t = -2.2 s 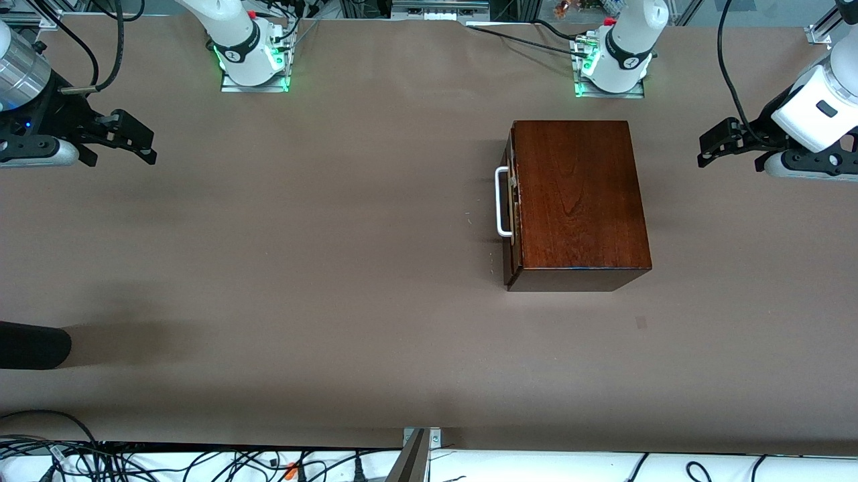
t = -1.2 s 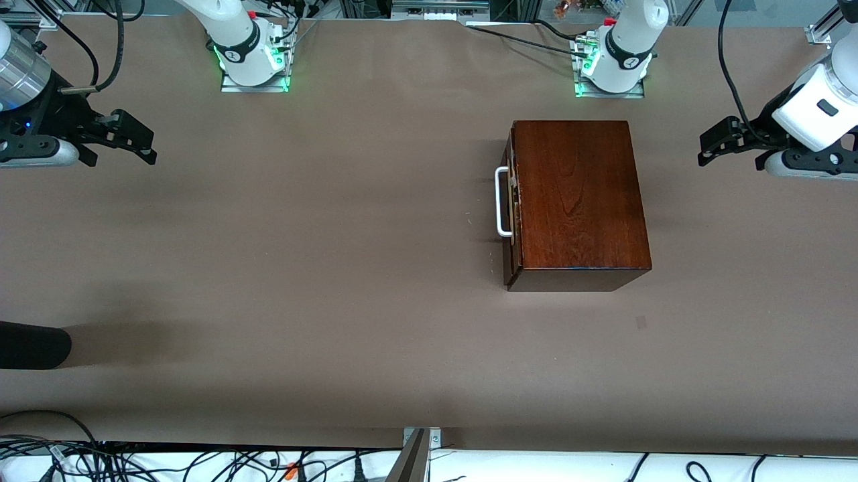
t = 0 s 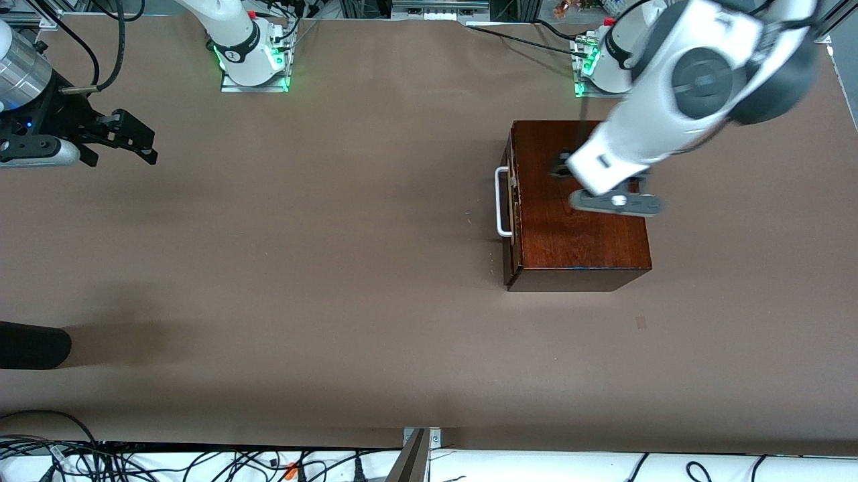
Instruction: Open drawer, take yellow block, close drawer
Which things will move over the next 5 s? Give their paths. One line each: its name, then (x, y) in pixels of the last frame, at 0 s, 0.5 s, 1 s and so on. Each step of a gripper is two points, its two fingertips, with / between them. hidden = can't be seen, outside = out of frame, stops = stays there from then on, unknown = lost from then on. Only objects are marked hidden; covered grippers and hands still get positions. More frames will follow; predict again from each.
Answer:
wooden drawer with white handle: (562, 202) (562, 202) (562, 202) (562, 202) (562, 202) (558, 202) (553, 202) (548, 202) (542, 202) (536, 202) (532, 202)
robot's left gripper: (557, 176)/(604, 181) (479, 182)/(522, 186) (466, 199)/(505, 200) (464, 195)/(501, 193) (471, 196)/(508, 193) (470, 198)/(507, 195) (467, 197)/(503, 194) (455, 199)/(491, 194) (440, 198)/(477, 194) (433, 198)/(470, 194) (430, 198)/(467, 194)
robot's right gripper: (98, 162)/(153, 160) (98, 162)/(153, 160) (98, 162)/(153, 160) (99, 162)/(153, 160) (98, 164)/(152, 163) (98, 164)/(152, 163) (105, 171)/(158, 169) (99, 176)/(154, 175) (87, 190)/(143, 190) (94, 205)/(151, 204) (96, 207)/(153, 206)

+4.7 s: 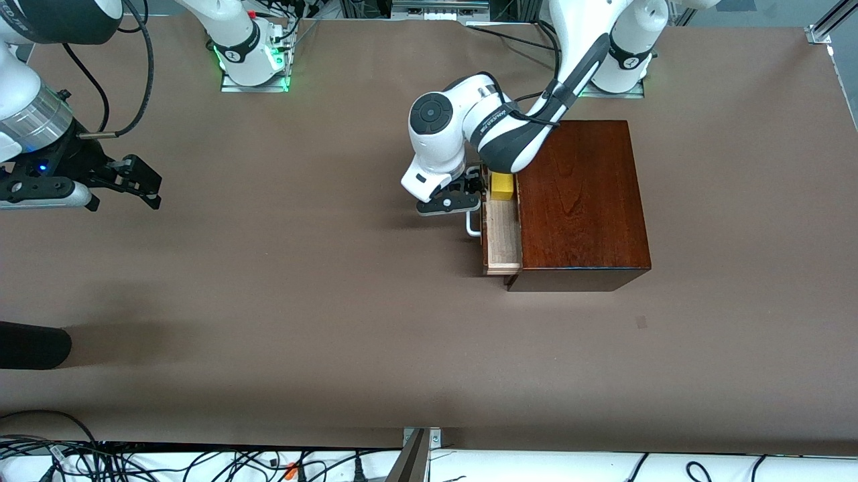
robot's left gripper: (432, 198)/(469, 194) (430, 198)/(467, 194) (427, 195)/(464, 191) (434, 184)/(472, 178) (498, 184)/(544, 182) (615, 183)/(670, 188) (692, 175)/(746, 183) (700, 174)/(752, 180) stops
robot's right gripper: (99, 206)/(155, 205) (96, 208)/(152, 207) (100, 209)/(156, 208) (113, 203)/(167, 201) (134, 188)/(188, 183) (183, 175)/(234, 159) (317, 163)/(354, 131) (434, 178)/(454, 144) (481, 201)/(489, 169) (492, 191)/(498, 161) (494, 194)/(497, 164)

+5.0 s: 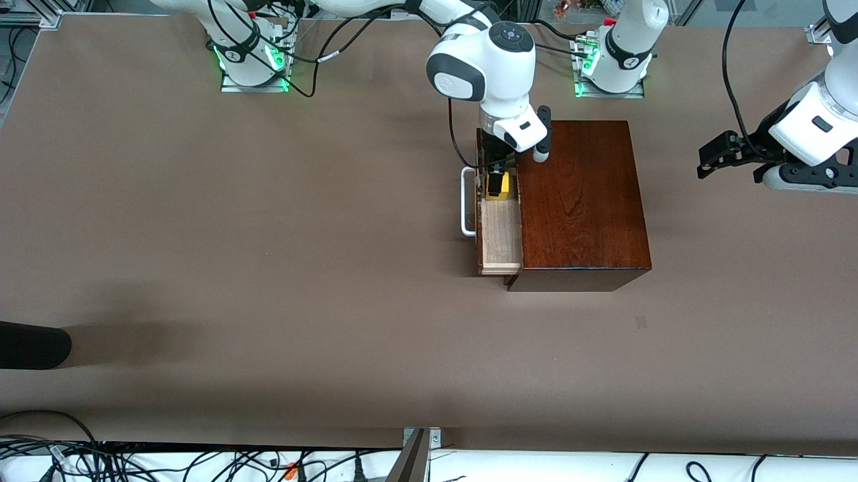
yellow block: (497, 185) (497, 185) (497, 184) (496, 176) (481, 157) (400, 188) (302, 228) (245, 247) stops
robot's left gripper: (701, 173)/(753, 177) (701, 173)/(753, 177) (701, 173)/(753, 177) (700, 173)/(752, 176) (701, 173)/(752, 176) (701, 173)/(753, 176) (701, 173)/(753, 176) (699, 170)/(751, 173) (608, 153)/(656, 171) (505, 144)/(540, 175) (442, 166)/(458, 204)
robot's right gripper: (494, 195)/(497, 164) (493, 199)/(495, 169) (493, 197)/(494, 175) (490, 188)/(493, 170) (480, 155)/(486, 134) (395, 189)/(412, 167) (265, 233)/(291, 215) (222, 249)/(246, 239) (228, 248)/(249, 242) stops

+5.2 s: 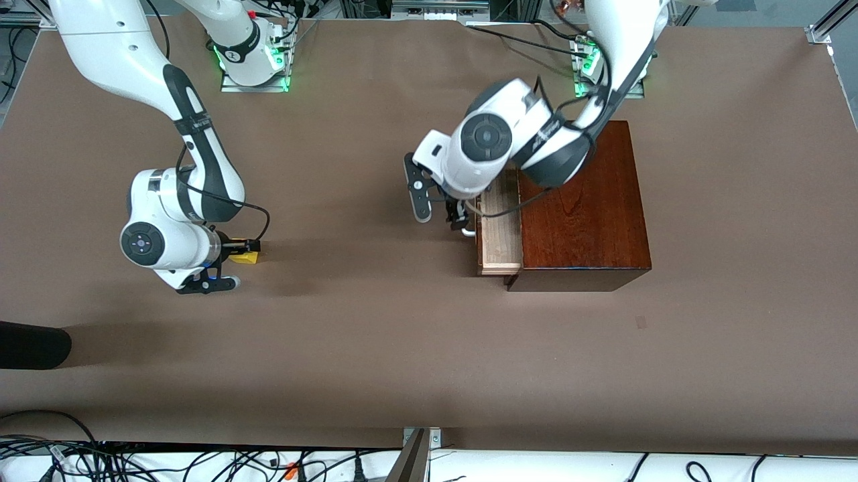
wooden drawer with white handle: (528, 202) (529, 202) (537, 202) (563, 202) stops
robot's left gripper: (442, 181)/(451, 219) (452, 191)/(452, 228) (464, 190)/(463, 227) (493, 191)/(491, 228) (493, 191)/(492, 228) (479, 177)/(493, 215) (550, 179)/(585, 211) (640, 188)/(686, 212) (682, 203)/(737, 209) (702, 177)/(756, 177) (697, 174)/(750, 175)
robot's right gripper: (220, 251)/(252, 248) (170, 248)/(214, 244) (118, 177)/(170, 170) (106, 163)/(159, 157) (94, 160)/(148, 155) stops

